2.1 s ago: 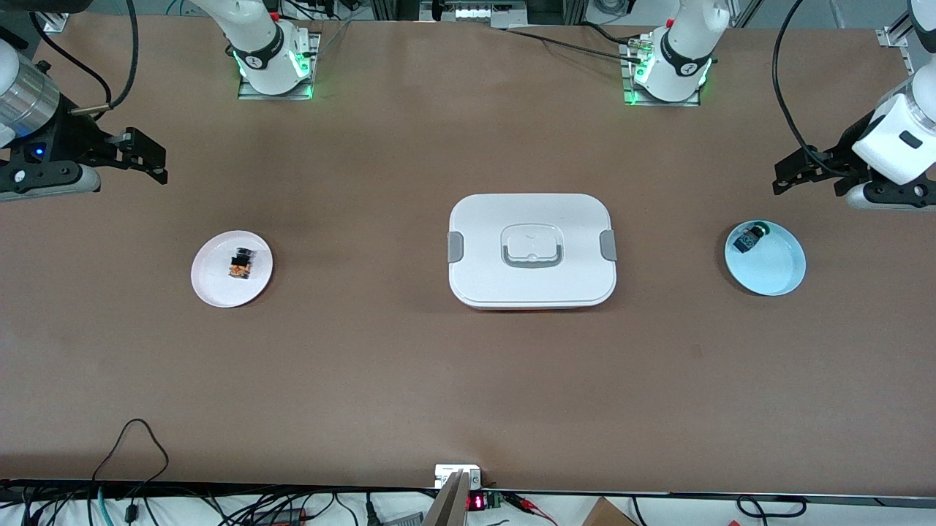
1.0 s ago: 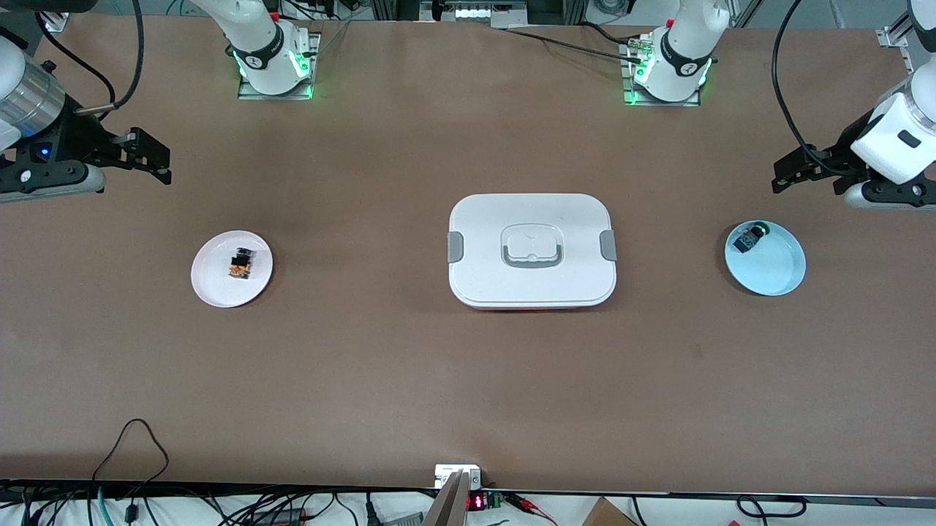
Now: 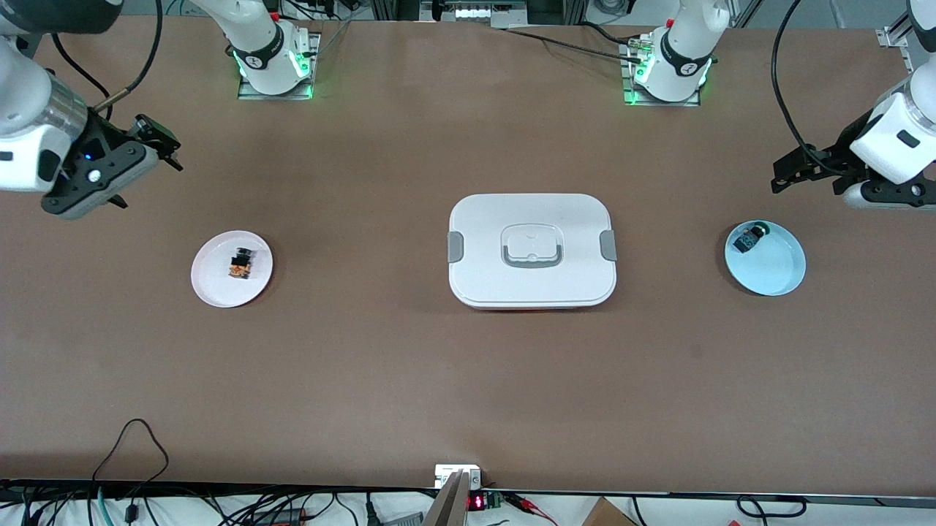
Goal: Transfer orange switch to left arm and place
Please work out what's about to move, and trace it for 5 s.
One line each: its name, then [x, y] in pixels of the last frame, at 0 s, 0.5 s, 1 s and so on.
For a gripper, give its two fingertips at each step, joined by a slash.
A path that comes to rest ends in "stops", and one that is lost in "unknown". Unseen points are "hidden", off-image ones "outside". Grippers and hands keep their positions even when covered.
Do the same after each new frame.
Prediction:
robot's right gripper: [126, 203]/[176, 169] [145, 217]/[184, 177] [144, 244]/[175, 201] [180, 266]/[203, 226] [213, 268]/[230, 230] [225, 266]/[241, 231] [232, 276]/[247, 242] [232, 280]/[247, 246] [232, 281]/[246, 247] [237, 287]/[251, 253] [237, 291]/[251, 257]

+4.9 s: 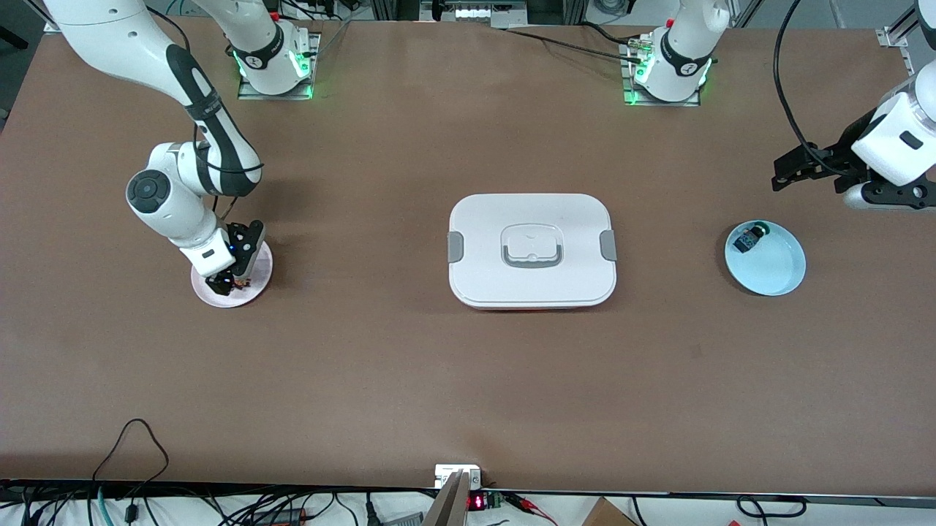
orange and black switch: [241, 275] [241, 278] [241, 278] [240, 275] [240, 273] [250, 267] [312, 245] [388, 220] [472, 201] [530, 186] [547, 183]
robot's left gripper: [776, 186]/[833, 188] [775, 184]/[833, 186] [775, 184]/[832, 186] [775, 184]/[832, 186] [776, 183]/[833, 186] [775, 183]/[832, 186] [774, 183]/[832, 186] [774, 183]/[831, 186] [774, 183]/[831, 186] [755, 170]/[808, 174] [719, 158]/[757, 165]
robot's right gripper: [237, 289]/[251, 255] [237, 294]/[249, 260] [240, 292]/[244, 257] [237, 288]/[236, 254] [241, 285]/[241, 256] [244, 279]/[245, 252] [299, 263]/[300, 233] [397, 237]/[401, 203] [475, 223]/[484, 185] [547, 204]/[559, 165] [566, 203]/[579, 163]

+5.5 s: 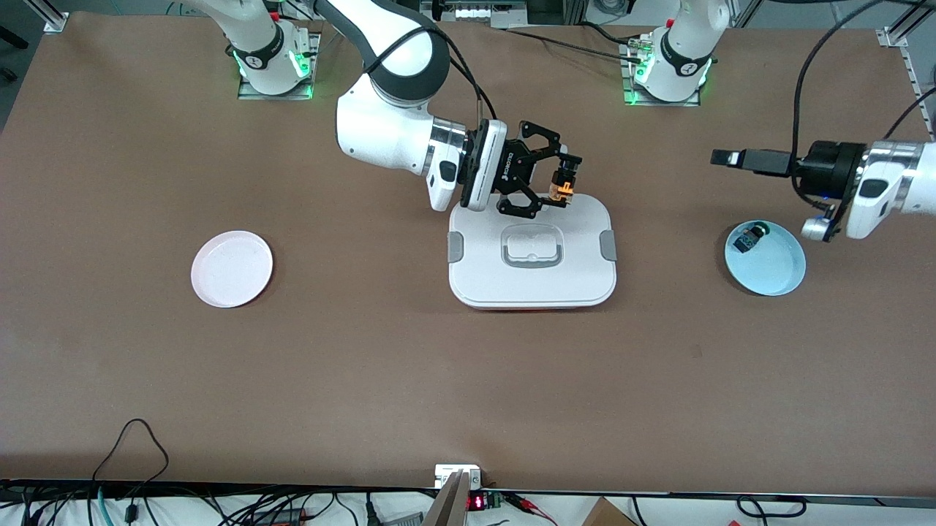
orange and black switch: [563, 180] [563, 181] [563, 181] [563, 182] [563, 183] [562, 184] [562, 184] [563, 183] [581, 180] [641, 194] [704, 212]
robot's left gripper: [711, 157]/[725, 161] [653, 183]/[648, 176] [587, 161]/[584, 155] [581, 181]/[570, 172] [569, 183]/[555, 175] [559, 186]/[552, 182] [559, 186]/[552, 182] [559, 185]/[551, 182] [569, 177]/[569, 180] [631, 186]/[640, 195] [696, 200]/[709, 213]
robot's right gripper: [566, 203]/[579, 163] [565, 203]/[579, 164] [565, 205]/[578, 165] [564, 206]/[578, 167] [565, 206]/[578, 166] [565, 206]/[578, 167] [565, 206]/[578, 167] [558, 214]/[576, 161] [515, 219]/[531, 161] [387, 235]/[393, 178] [261, 246]/[277, 198]

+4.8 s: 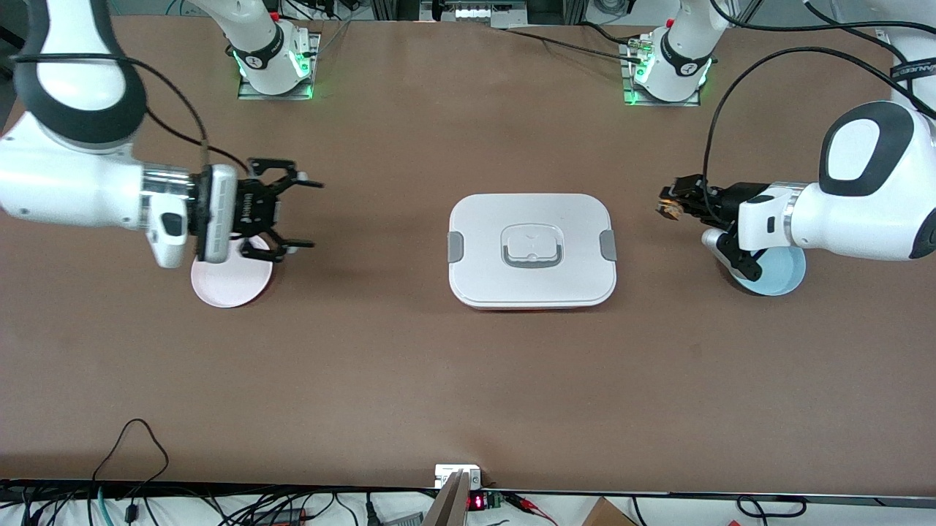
orange and black switch: [671, 202] [734, 222] hidden hidden hidden [772, 263] stops
robot's left gripper: [665, 193]/[677, 205] [732, 219]/[746, 235] [788, 259]/[797, 277] [796, 272]/[802, 290] [785, 264]/[789, 281] [777, 254]/[780, 271] [772, 254]/[774, 270] [768, 250]/[770, 279] [783, 245]/[786, 286] [782, 213]/[799, 255] [764, 182]/[800, 221]
robot's right gripper: [310, 242]/[318, 189] [219, 231]/[248, 189] [169, 212]/[211, 184] [156, 186]/[209, 176] [137, 182]/[192, 179] [136, 194]/[191, 193] [133, 205]/[190, 205] [139, 209]/[195, 208] stops

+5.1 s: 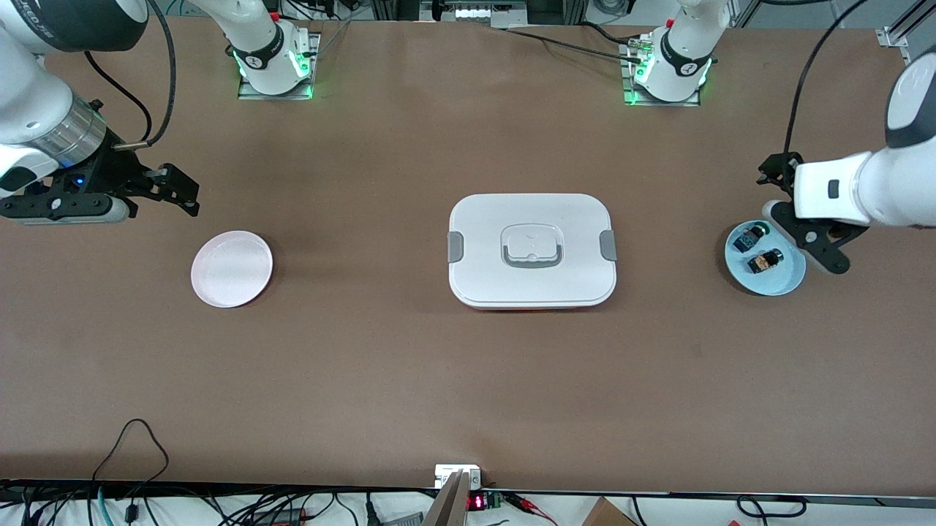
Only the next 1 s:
robot's left gripper: [763, 179]/[803, 216] [767, 181]/[822, 201] [753, 181]/[809, 180]

